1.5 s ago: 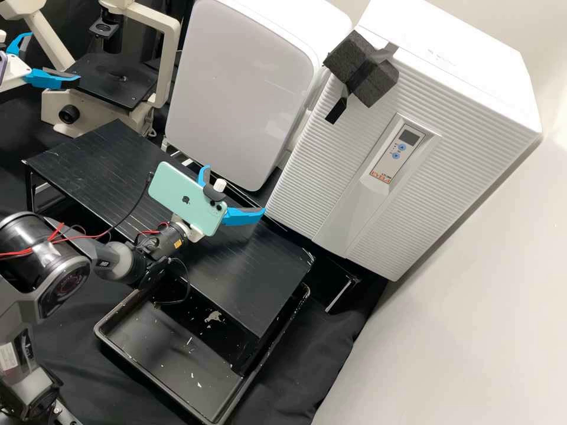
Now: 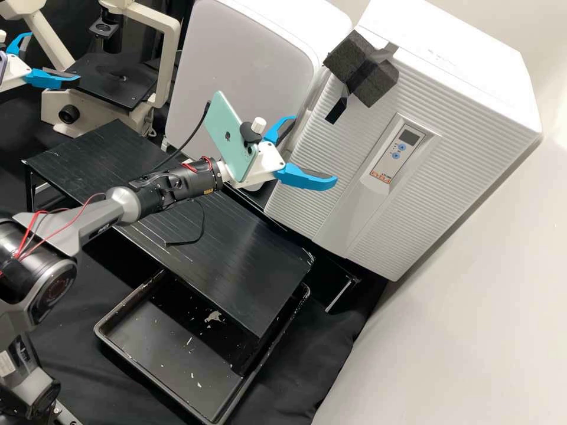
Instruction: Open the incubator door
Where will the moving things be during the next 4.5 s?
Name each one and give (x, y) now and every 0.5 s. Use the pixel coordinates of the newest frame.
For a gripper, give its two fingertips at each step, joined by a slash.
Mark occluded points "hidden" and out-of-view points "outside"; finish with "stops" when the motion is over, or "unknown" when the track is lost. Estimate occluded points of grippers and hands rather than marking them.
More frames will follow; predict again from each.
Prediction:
white ribbed incubator door: (394, 161) (394, 161) (394, 161) (394, 161) (394, 161) (394, 161) (394, 163) (394, 167) (401, 187) (417, 223)
right gripper: (296, 118)/(338, 178) (307, 122)/(344, 183) (307, 121)/(344, 177) (307, 120)/(341, 170) (307, 120)/(337, 161) (307, 121)/(334, 157) (304, 128)/(328, 159) (300, 138)/(322, 164) (303, 162)/(321, 191) (320, 196)/(330, 239)

